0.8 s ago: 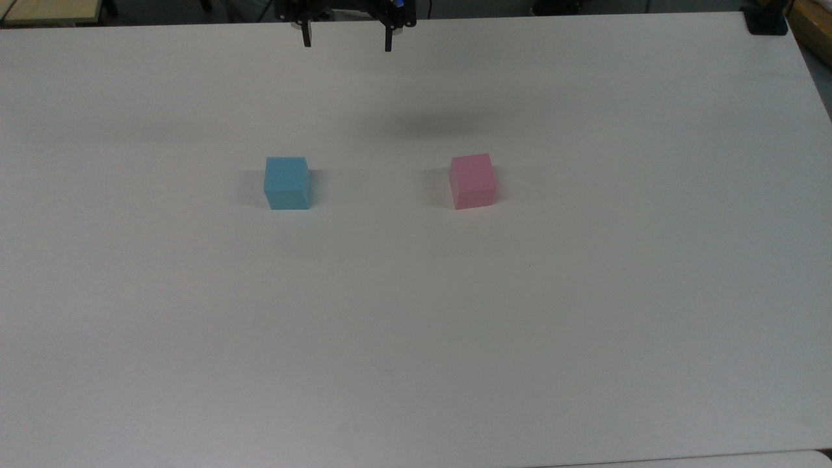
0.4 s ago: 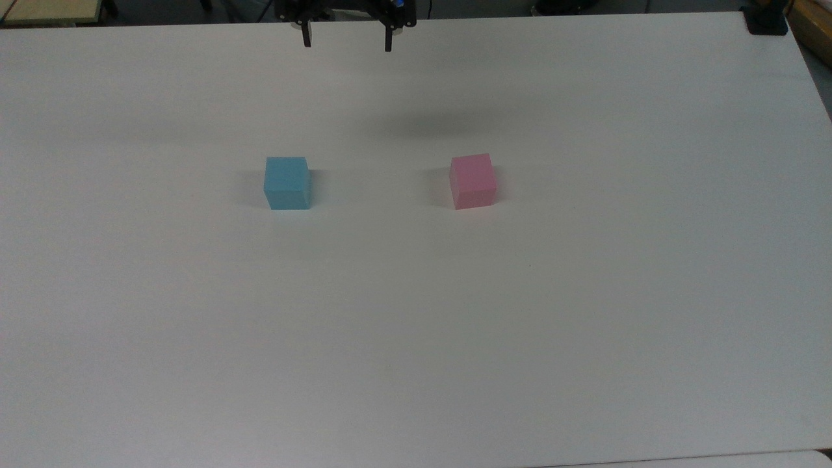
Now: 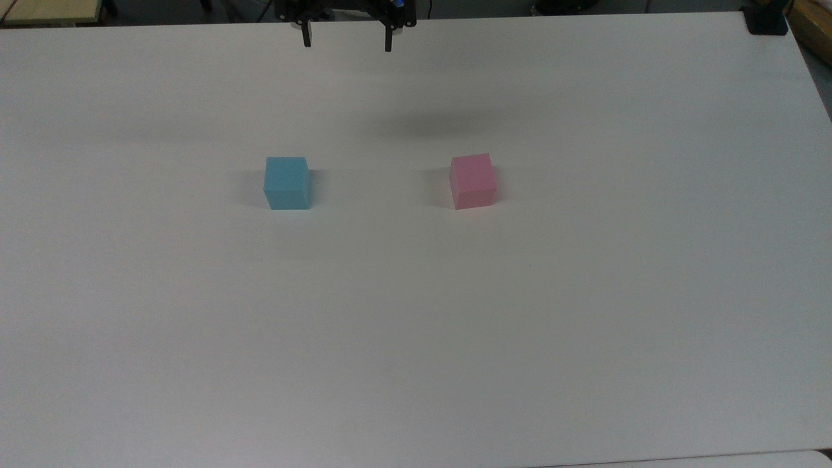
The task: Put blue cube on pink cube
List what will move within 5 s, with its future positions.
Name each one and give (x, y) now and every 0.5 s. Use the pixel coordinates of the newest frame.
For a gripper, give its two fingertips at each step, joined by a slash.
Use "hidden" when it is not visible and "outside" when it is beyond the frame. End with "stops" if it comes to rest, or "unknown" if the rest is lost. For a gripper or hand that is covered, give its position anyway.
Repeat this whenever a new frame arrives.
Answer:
blue cube: (287, 183) (287, 183) (287, 183) (287, 183) (287, 183) (287, 183) (287, 183) (285, 183) (280, 177) (266, 137) (297, 123)
gripper: (313, 42)/(385, 47) (308, 41)/(381, 47) (261, 39)/(334, 45) (230, 52)/(303, 57) (247, 122)/(311, 126) (259, 163)/(316, 166) (258, 177)/(314, 180) (269, 191)/(305, 193) (268, 189)/(303, 191) (251, 143)/(291, 146) (254, 118)/(298, 121)

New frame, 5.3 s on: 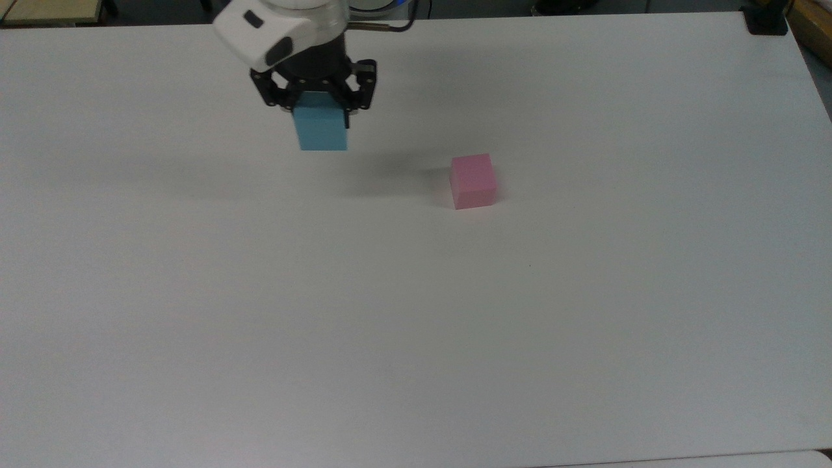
blue cube: (320, 121) (446, 115) (475, 123) (482, 148) (486, 159) stops
gripper: (305, 122)/(349, 124) (425, 118)/(467, 118) (454, 125)/(494, 125) (463, 159)/(500, 157) (467, 164)/(503, 161) (469, 174)/(505, 171) (467, 174)/(503, 171) (453, 173)/(508, 168) (449, 151)/(507, 148) (386, 75)/(452, 74) (273, 16)/(345, 19)

